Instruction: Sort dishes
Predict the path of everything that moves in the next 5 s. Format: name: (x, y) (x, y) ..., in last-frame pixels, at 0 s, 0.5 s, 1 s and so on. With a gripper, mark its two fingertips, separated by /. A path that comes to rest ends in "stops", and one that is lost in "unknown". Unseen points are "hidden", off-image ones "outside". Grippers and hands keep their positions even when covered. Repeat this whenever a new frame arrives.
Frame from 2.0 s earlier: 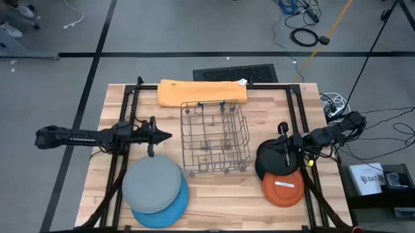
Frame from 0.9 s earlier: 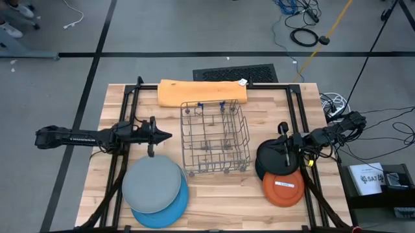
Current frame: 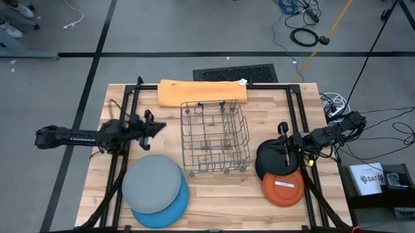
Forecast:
robot's left gripper: (166, 123)/(166, 123) (177, 132)/(176, 135) (168, 149)/(167, 155) (156, 151)/(156, 158) (157, 162)/(157, 171) (157, 193)/(157, 199) (160, 210)/(162, 216) (178, 223)/(178, 231) (162, 219)/outside (156, 206)/(160, 220) (158, 203)/(160, 216)
robot's right gripper: (266, 146)/(266, 146) (266, 146)/(266, 146) (266, 146)/(266, 146) (277, 136)/(277, 135) (289, 124)/(288, 124) (273, 120)/(273, 120) (263, 119)/(263, 118) (256, 117)/(256, 116) stops

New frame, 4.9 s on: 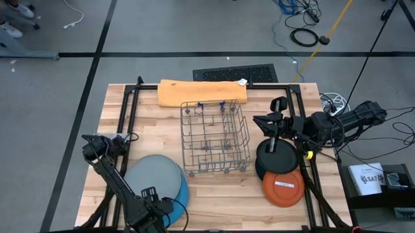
grey plate: (152, 184) (152, 184) (152, 183) (152, 179) (154, 176) (154, 172) (154, 169) (158, 159) (169, 150) (183, 137) (196, 128)
robot's left gripper: (157, 204)/(160, 217) (159, 202)/(162, 213) (159, 200)/(161, 210) (159, 201)/(160, 208) (156, 206)/(156, 206) (155, 200)/(155, 200) (155, 192)/(155, 192) (152, 179)/(152, 179) (159, 171)/(159, 171) (170, 165)/(170, 165) (176, 151)/(176, 151)

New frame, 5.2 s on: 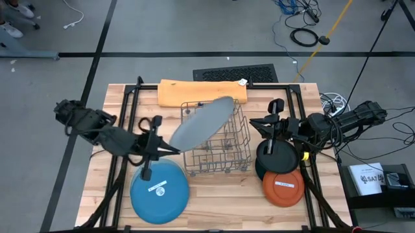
grey plate: (202, 124) (211, 124) (213, 116) (212, 103) (213, 90) (214, 89) (215, 91) (218, 94) (220, 97) (220, 97) (223, 99)
robot's left gripper: (182, 152)/(182, 152) (187, 145)/(187, 145) (188, 127)/(188, 127) (190, 105)/(190, 105) (193, 90)/(193, 90) (194, 89)/(194, 89) (196, 92)/(196, 92) (200, 96)/(200, 96) (200, 97)/(200, 97) stops
robot's right gripper: (250, 122)/(251, 120) (259, 124)/(260, 122) (262, 129)/(262, 127) (259, 127)/(260, 125) (259, 122)/(260, 120) stops

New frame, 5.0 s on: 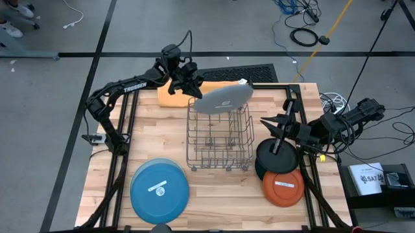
grey plate: (223, 99) (226, 90) (228, 89) (224, 94) (222, 97) (222, 98) (222, 98) (222, 98) (222, 98) (221, 99) (218, 100)
robot's right gripper: (261, 120)/(262, 119) (262, 120)/(262, 119) (262, 120)/(262, 119) (262, 120)/(262, 119) (261, 120)/(262, 119) (260, 119)/(261, 118) (248, 114)/(250, 108) (245, 102)/(249, 92) (232, 106)/(233, 101) (224, 107)/(224, 106) (223, 107)/(223, 107)

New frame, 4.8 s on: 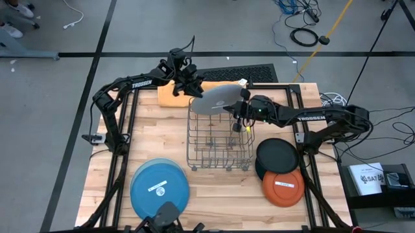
robot's left gripper: (205, 96)/(202, 97) (208, 83)/(203, 87) (203, 75)/(198, 79) (192, 75)/(185, 80) (193, 75)/(186, 86) (184, 85)/(185, 93) (188, 96)/(189, 103) (193, 99)/(195, 106) (197, 102)/(198, 105) (199, 103)/(199, 103) (200, 94)/(200, 94)
robot's right gripper: (223, 107)/(223, 107) (223, 107)/(223, 107) (223, 106)/(223, 106) (232, 107)/(233, 105) (243, 98)/(247, 86) (244, 96)/(246, 84) (244, 93)/(246, 82) (238, 99)/(238, 89) (238, 96)/(238, 92) (240, 96)/(240, 94) (241, 95)/(241, 93)

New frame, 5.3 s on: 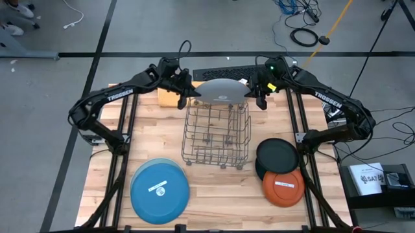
robot's left gripper: (202, 94)/(202, 94) (203, 92)/(203, 94) (202, 88)/(203, 92) (202, 91)/(203, 95) (201, 94)/(203, 102) (201, 92)/(202, 100) (201, 86)/(203, 94) (199, 84)/(201, 90) (199, 84)/(201, 90) (200, 87)/(202, 93) (199, 88)/(202, 94)
robot's right gripper: (242, 95)/(242, 94) (243, 97)/(243, 95) (242, 94)/(243, 90) (241, 95)/(243, 91) (239, 101)/(241, 93) (239, 101)/(241, 93) (239, 102)/(241, 94) (239, 100)/(241, 92) (239, 97)/(242, 88) (239, 94)/(242, 85) (238, 89)/(241, 79)

